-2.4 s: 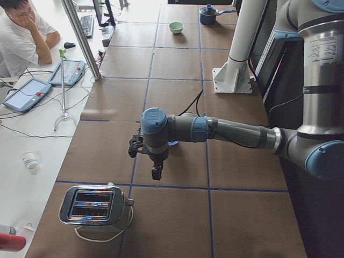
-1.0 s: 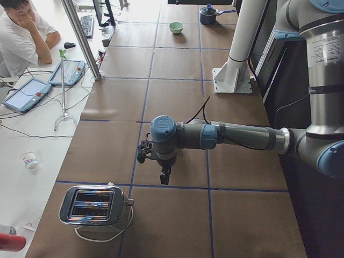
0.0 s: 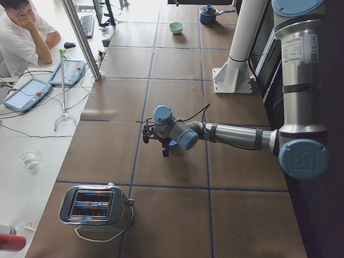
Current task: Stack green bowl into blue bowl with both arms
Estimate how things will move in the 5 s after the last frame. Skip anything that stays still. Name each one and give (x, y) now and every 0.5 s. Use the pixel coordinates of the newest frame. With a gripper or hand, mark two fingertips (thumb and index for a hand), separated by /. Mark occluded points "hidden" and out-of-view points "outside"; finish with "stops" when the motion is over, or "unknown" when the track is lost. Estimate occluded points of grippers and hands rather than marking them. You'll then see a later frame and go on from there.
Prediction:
blue bowl: (171, 138) hidden hidden hidden hidden (167, 73) stops
left gripper: (166, 157)/(166, 150) (165, 154)/(166, 148) (165, 151)/(166, 145) (166, 132)/(167, 127) (168, 107)/(168, 104) (170, 82)/(170, 80) (170, 81)/(170, 78) (170, 82)/(170, 79) (170, 81)/(170, 77) (169, 78)/(169, 75) (168, 76)/(168, 73)
right gripper: (177, 6)/(177, 5) (177, 7)/(177, 5) (177, 7)/(177, 5) (177, 7)/(177, 6) (177, 7)/(177, 6) (177, 8)/(177, 6) (177, 8)/(177, 6) (177, 8)/(177, 6) (177, 12)/(177, 11) (176, 19)/(176, 17) (176, 25)/(176, 23)
human hand: (10, 18)/(15, 16) (10, 18)/(15, 16) (10, 18)/(15, 16) (11, 18)/(16, 16) (11, 19)/(17, 16) (12, 20)/(18, 16) (12, 20)/(18, 16) (12, 19)/(18, 16) (15, 19)/(21, 15) (19, 19)/(24, 15) (23, 19)/(28, 14)

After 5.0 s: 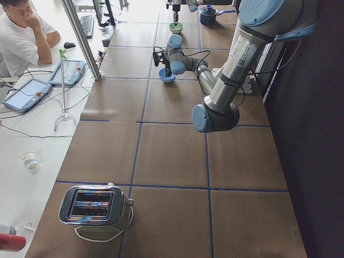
green bowl: (176, 27) (177, 29) (172, 33) (169, 43) (168, 56) (167, 68) (167, 70) (168, 72) hidden hidden hidden
left gripper: (168, 76)/(168, 73) (168, 76)/(168, 73) (170, 75)/(170, 71) (171, 75)/(171, 71) (172, 75)/(172, 72) (174, 76)/(173, 72) (174, 76)/(173, 72) (174, 77)/(174, 73) (172, 86)/(172, 83) (169, 101)/(169, 97) (162, 133)/(161, 130)
right gripper: (176, 25)/(176, 23) (176, 27)/(176, 25) (172, 31)/(172, 29) (170, 40)/(170, 39) (169, 52)/(169, 51) (168, 64)/(168, 62) (169, 61)/(169, 58) (170, 56)/(170, 53) (168, 39)/(168, 36) (165, 15)/(165, 13) outside
human hand: (23, 19)/(27, 14) (30, 18)/(33, 13) stops

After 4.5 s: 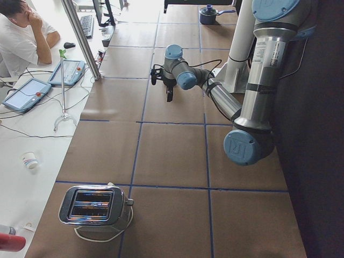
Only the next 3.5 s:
left gripper: (169, 102)/(169, 98) (161, 136)/(160, 132) (153, 169)/(151, 166) (160, 179)/(158, 176) (172, 179)/(171, 176) (179, 180)/(179, 177) (178, 181)/(178, 178) (175, 185)/(175, 181)

